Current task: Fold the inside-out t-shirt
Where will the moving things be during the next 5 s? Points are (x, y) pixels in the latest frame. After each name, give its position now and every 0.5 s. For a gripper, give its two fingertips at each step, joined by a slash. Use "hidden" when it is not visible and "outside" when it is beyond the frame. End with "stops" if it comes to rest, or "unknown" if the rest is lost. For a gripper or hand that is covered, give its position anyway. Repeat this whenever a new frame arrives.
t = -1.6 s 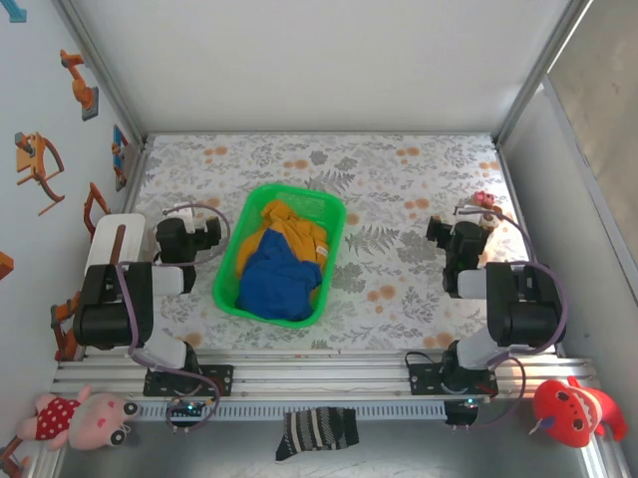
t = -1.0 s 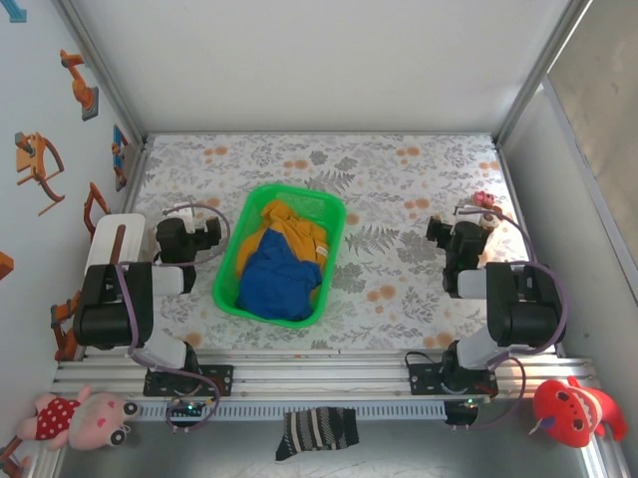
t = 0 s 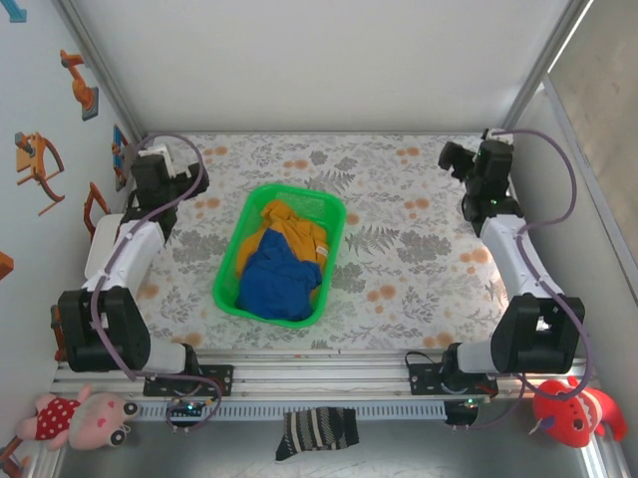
green plastic basket: (280, 255) (280, 255) (280, 255) (320, 226) (362, 196) (365, 194) (376, 192) (416, 186) (436, 185) stops
blue t-shirt: (277, 280) (277, 280) (277, 280) (318, 248) (358, 216) (361, 214) (374, 211) (418, 205) (441, 205) stops
mustard yellow garment: (284, 244) (284, 244) (284, 244) (323, 216) (363, 187) (366, 185) (377, 183) (410, 182) (424, 184) stops
robot's left gripper: (164, 180)/(198, 171) (198, 239)/(228, 226) (211, 263)/(240, 250) (244, 251)/(272, 241) (267, 230)/(295, 223) (211, 218)/(241, 202) (186, 227)/(215, 207) (191, 233)/(220, 214) (193, 237)/(222, 218) (199, 235)/(228, 217) (209, 236)/(237, 219)
robot's right gripper: (453, 149)/(487, 163) (352, 216)/(382, 222) (323, 249)/(347, 254) (358, 224)/(362, 225) (412, 168)/(431, 175) (308, 185)/(327, 187) (272, 217)/(290, 219) (339, 189)/(356, 194) (345, 183)/(362, 188) (362, 154)/(380, 159) (424, 180)/(449, 185)

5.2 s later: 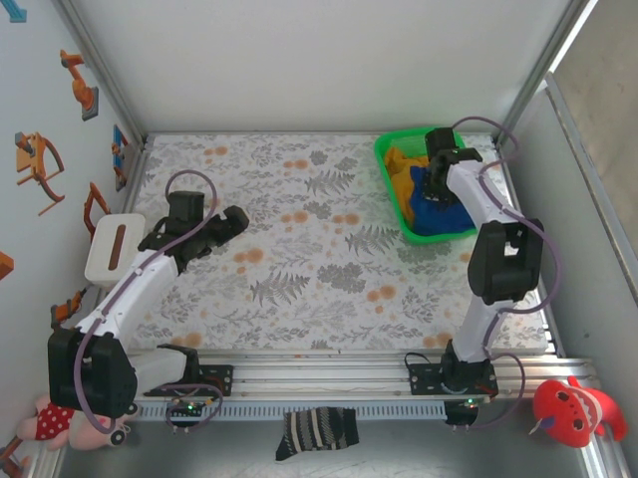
blue t-shirt: (441, 205) (400, 156) (352, 152) (293, 217) (296, 219) (296, 219) (297, 217) (297, 222) (297, 228) (296, 229) (295, 214)
robot's left gripper: (213, 236)/(242, 220) (213, 229)/(241, 213) (200, 207)/(230, 190) (193, 216)/(223, 199) (214, 247)/(240, 232) (220, 237)/(240, 227) (237, 214)/(237, 214) (196, 145)/(196, 145) (190, 213)/(212, 199) (196, 218)/(218, 204) (227, 209)/(231, 206)
robot's right gripper: (438, 197)/(444, 198) (428, 117)/(429, 117) (350, 47)/(350, 47) (340, 174)/(348, 183) (313, 182)/(329, 183) (297, 193)/(314, 193) (313, 186)/(313, 186) (360, 108)/(360, 108) (364, 206)/(364, 206) (360, 212)/(361, 212) (356, 189)/(356, 189)

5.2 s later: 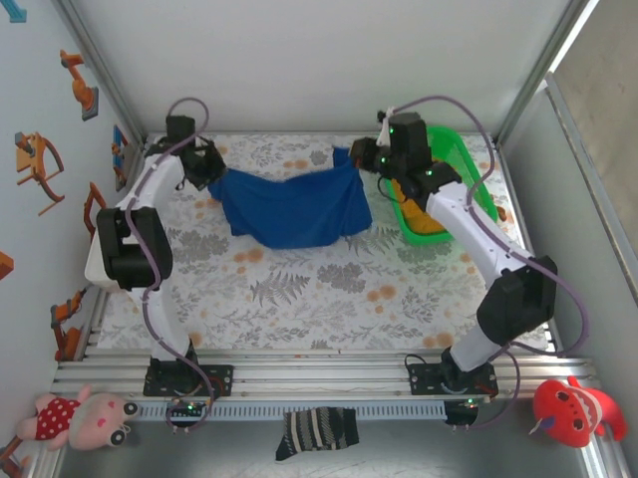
blue t-shirt: (294, 204) (278, 151) (280, 193) (278, 238) (278, 247) (278, 247) (279, 247) (279, 245) (279, 243) (285, 228) (294, 206)
robot's left gripper: (223, 173)/(223, 173) (152, 91)/(152, 91) (190, 183)/(191, 182) (189, 241)/(208, 221) (188, 232)/(211, 213) (188, 233)/(212, 215) (188, 231)/(213, 214) (204, 216)/(228, 201) (230, 221)/(236, 218) (200, 142)/(200, 142) (208, 242)/(224, 229)
robot's right gripper: (353, 149)/(353, 149) (375, 79)/(375, 79) (352, 196)/(352, 196) (359, 250)/(376, 251) (337, 249)/(357, 248) (345, 244)/(367, 243) (355, 236)/(359, 236) (360, 208)/(360, 208) (364, 217)/(364, 217) (381, 149)/(382, 149) (386, 219)/(386, 219)

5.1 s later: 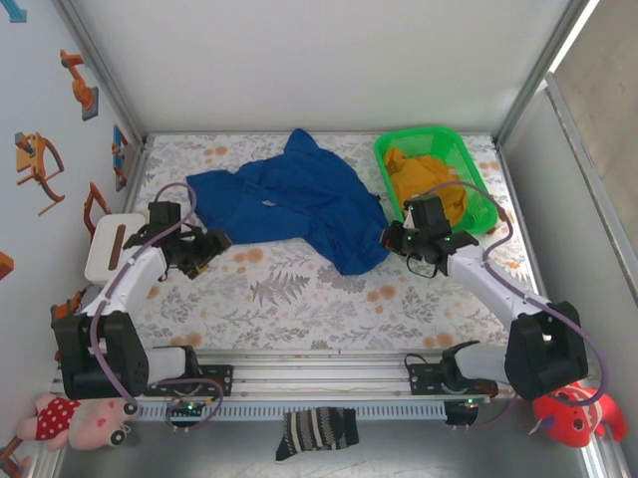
blue t-shirt: (296, 201) (296, 201) (296, 201) (296, 199) (294, 195) (294, 211) (295, 216) (294, 211) (292, 202) (290, 204) (286, 208)
robot's left gripper: (207, 262)/(226, 247) (211, 194)/(232, 182) (233, 188)/(253, 182) (251, 184)/(251, 184) (200, 154)/(200, 154) (190, 260)/(190, 260) (185, 260)/(185, 260) (185, 258)/(185, 258) (180, 241)/(180, 241) (128, 103)/(128, 103) (124, 102)/(124, 102)
robot's right gripper: (384, 238)/(384, 238) (381, 234)/(381, 234) (382, 235)/(382, 235) (383, 235)/(383, 235) (388, 211)/(388, 211) (394, 266)/(397, 267) (377, 261)/(393, 263) (348, 263)/(365, 262) (361, 240)/(361, 240) (407, 98)/(407, 98) (422, 99)/(422, 99)

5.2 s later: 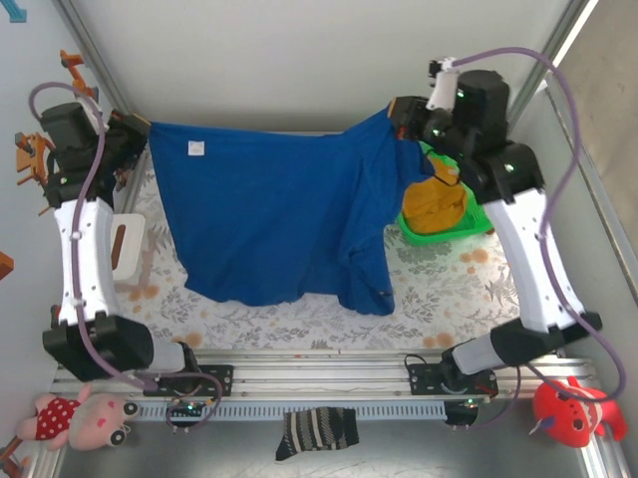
blue t-shirt: (285, 210) (255, 144) (263, 148) (278, 195) (275, 203) (276, 205) (276, 205) (276, 205) (276, 205) (273, 215) (271, 226)
robot's left gripper: (145, 124)/(145, 124) (125, 49)/(125, 49) (188, 160)/(188, 160) (246, 272)/(246, 272) (225, 302)/(248, 290) (219, 255)/(251, 242) (221, 208)/(250, 196) (210, 218)/(237, 203) (210, 224)/(233, 206) (208, 248)/(229, 225) (215, 290)/(234, 262)
robot's right gripper: (394, 105)/(394, 105) (361, 43)/(361, 43) (364, 132)/(364, 132) (344, 240)/(344, 240) (351, 253)/(362, 255) (373, 212)/(392, 212) (395, 240)/(415, 239) (358, 229)/(376, 228) (337, 232)/(352, 234) (336, 218)/(350, 221) (343, 195)/(356, 198)

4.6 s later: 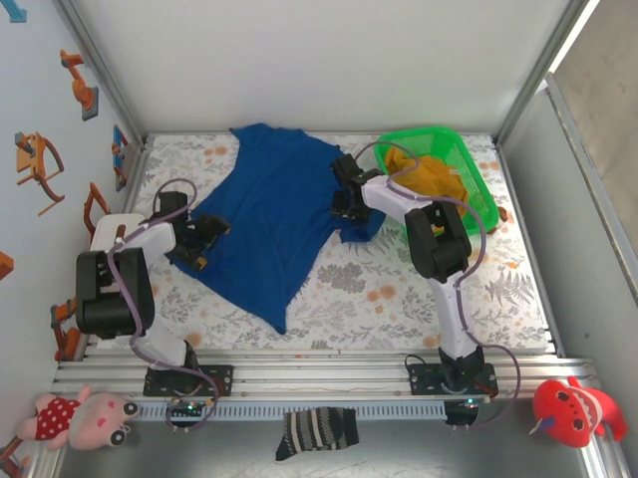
robot's left gripper: (207, 258)/(226, 234) (214, 283)/(234, 255) (221, 201)/(246, 181) (239, 194)/(261, 176) (219, 201)/(237, 179) (216, 205)/(232, 183) (223, 210)/(245, 190) (202, 249)/(231, 231) (203, 252)/(232, 236) (210, 261)/(241, 249) (215, 263)/(245, 252)
robot's right gripper: (338, 213)/(353, 216) (340, 194)/(353, 197) (317, 206)/(331, 208) (300, 261)/(313, 262) (318, 250)/(330, 252) (340, 248)/(353, 249) (312, 282)/(324, 279) (303, 311)/(313, 307) (309, 303)/(309, 303) (304, 295)/(310, 293) (338, 311)/(349, 307)

